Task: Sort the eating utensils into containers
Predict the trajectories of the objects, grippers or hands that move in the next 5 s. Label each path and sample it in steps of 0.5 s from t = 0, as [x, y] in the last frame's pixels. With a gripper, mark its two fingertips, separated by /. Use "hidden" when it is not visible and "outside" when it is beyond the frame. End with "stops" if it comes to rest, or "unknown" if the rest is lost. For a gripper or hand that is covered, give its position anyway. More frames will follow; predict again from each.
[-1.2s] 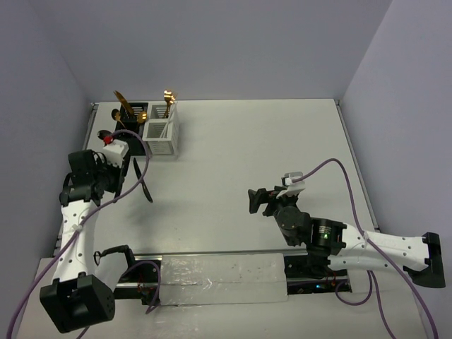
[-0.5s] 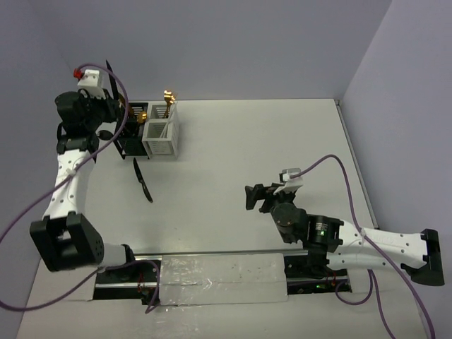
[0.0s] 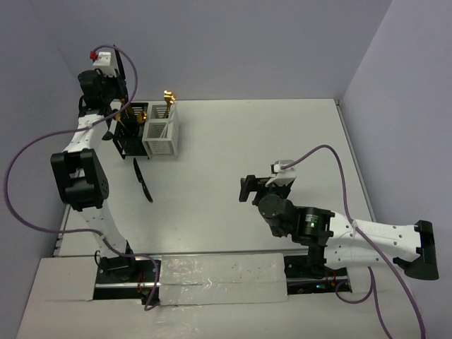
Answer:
black knife: [121, 76] [130, 87] [135, 101] hidden hidden [129, 103] stops
black knife: [143, 180] [143, 180] [143, 180] [143, 180] [143, 180] [143, 180] [143, 180] [140, 180] hidden [134, 186] [138, 186]
robot's left gripper: [123, 81]/[124, 82] [131, 93]/[132, 93] [137, 107]/[138, 107] [129, 102]/[140, 102] [120, 102]/[132, 102] [125, 176]/[140, 181] [133, 188]/[147, 192] [139, 184]/[145, 186] [134, 195]/[140, 197] [131, 197]/[140, 202] [135, 189]/[143, 191]
robot's right gripper: [243, 178]/[269, 177] [242, 175]/[268, 174] [242, 175]/[269, 175] [241, 176]/[267, 175] [239, 179]/[265, 178] [245, 184]/[269, 183] [248, 185]/[272, 184] [249, 184]/[273, 183] [251, 184]/[274, 183] [253, 184]/[276, 184] [257, 183]/[280, 184]

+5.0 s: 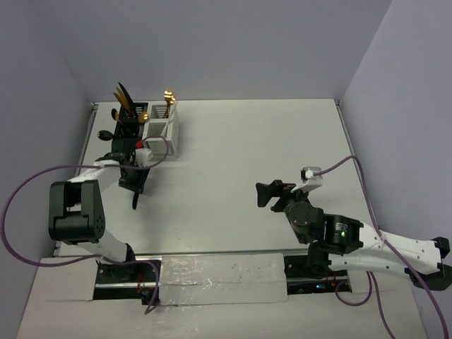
black knife: [138, 186] [139, 186] [135, 191] [136, 179] [127, 114] [121, 83] [124, 87] [127, 95] [127, 99] [128, 101] [128, 102]
robot's left gripper: [135, 189]/[142, 191] [139, 188]/[139, 188] [132, 199]/[132, 199] [134, 189]/[134, 189] [129, 120]/[129, 120] [124, 87]/[124, 87] [126, 89]/[126, 89] [129, 101]/[131, 101] [124, 101]/[133, 100] [111, 104]/[123, 104] [115, 191]/[130, 193]
robot's right gripper: [257, 183]/[280, 184] [258, 184]/[281, 184] [258, 183]/[281, 184] [259, 183]/[282, 184] [259, 183]/[282, 183] [259, 180]/[283, 182] [254, 178]/[279, 180] [257, 177]/[282, 179] [257, 178]/[281, 180] [257, 183]/[281, 185] [262, 189]/[285, 193]

